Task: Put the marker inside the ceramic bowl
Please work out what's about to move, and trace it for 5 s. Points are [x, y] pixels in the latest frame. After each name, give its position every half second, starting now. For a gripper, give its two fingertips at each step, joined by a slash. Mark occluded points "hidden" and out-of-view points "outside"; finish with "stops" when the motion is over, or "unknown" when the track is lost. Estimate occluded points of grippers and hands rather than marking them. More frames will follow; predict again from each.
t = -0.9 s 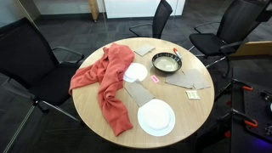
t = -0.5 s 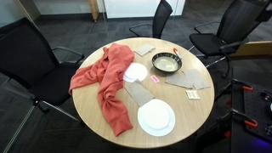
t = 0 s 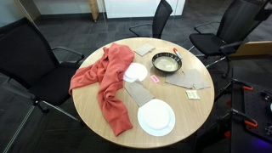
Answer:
gripper: outside/[257, 18] [239, 0]/[236, 12] [218, 8]/[205, 16] [211, 15]/[195, 22] [211, 16]/[195, 23] [210, 16]/[194, 20] [201, 29]/[186, 30] [194, 39]/[181, 39] [192, 44]/[179, 46] [188, 44]/[176, 44] [183, 48]/[172, 47]

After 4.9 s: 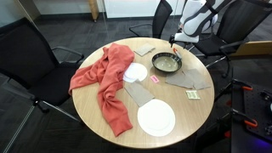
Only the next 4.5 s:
marker with red cap: [177, 53] [177, 53] [177, 53] [175, 53] [174, 51] [171, 48] [169, 45] [168, 51] [167, 58] [166, 65]
gripper: [184, 48]/[172, 47] [179, 50]/[168, 49] [179, 52]/[169, 50] [177, 51]/[173, 50] [176, 47]/[174, 47] [173, 39]/[170, 38] [170, 41]/[167, 40] [169, 48]/[166, 47] [169, 52]/[166, 51] [173, 52]/[163, 52]

